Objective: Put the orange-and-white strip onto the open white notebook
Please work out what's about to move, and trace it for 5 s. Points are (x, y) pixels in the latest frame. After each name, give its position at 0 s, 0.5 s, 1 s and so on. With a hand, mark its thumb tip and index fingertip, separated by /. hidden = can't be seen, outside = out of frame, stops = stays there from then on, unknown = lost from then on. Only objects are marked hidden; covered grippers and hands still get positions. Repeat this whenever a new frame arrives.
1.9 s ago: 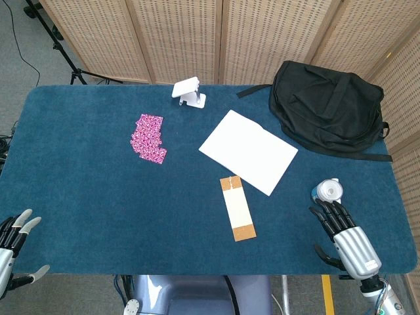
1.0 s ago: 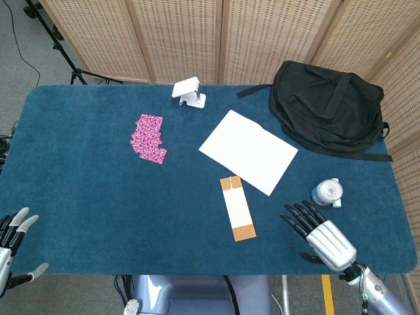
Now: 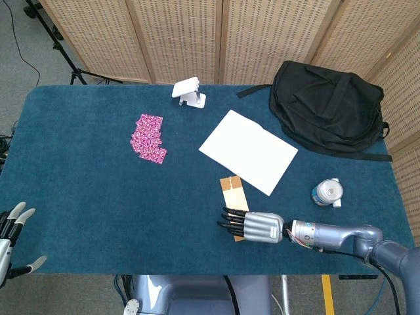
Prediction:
orange-and-white strip: (238, 208) (238, 208) (238, 208) (241, 204) (237, 185) (258, 140) (273, 138) (273, 147) (264, 147) (260, 146) (260, 146)
right robot hand: (236, 232)/(217, 222) (233, 232)/(213, 222) (231, 232)/(210, 224) (231, 226)/(208, 221) (225, 206)/(201, 197) (242, 159)/(219, 139) (255, 151)/(238, 129) (254, 158)/(238, 138) (248, 160)/(232, 140) (238, 161)/(227, 147) (245, 167)/(233, 154)

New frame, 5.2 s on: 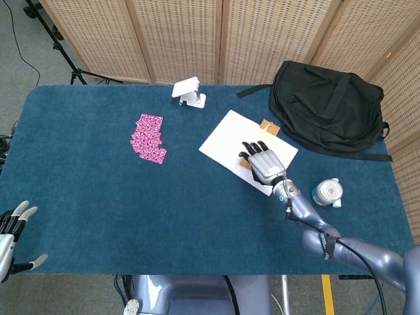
orange-and-white strip: (260, 146) (260, 146) (261, 147) (259, 152) (259, 152) (256, 152) stops
right robot hand: (252, 171)/(240, 155) (260, 172)/(250, 155) (261, 173)/(252, 157) (259, 177)/(250, 162) (257, 176)/(249, 161) (254, 177)/(247, 161) (251, 180)/(244, 164) (254, 179)/(247, 162) (253, 179)/(245, 163) (252, 179)/(244, 162) (247, 179)/(237, 157)

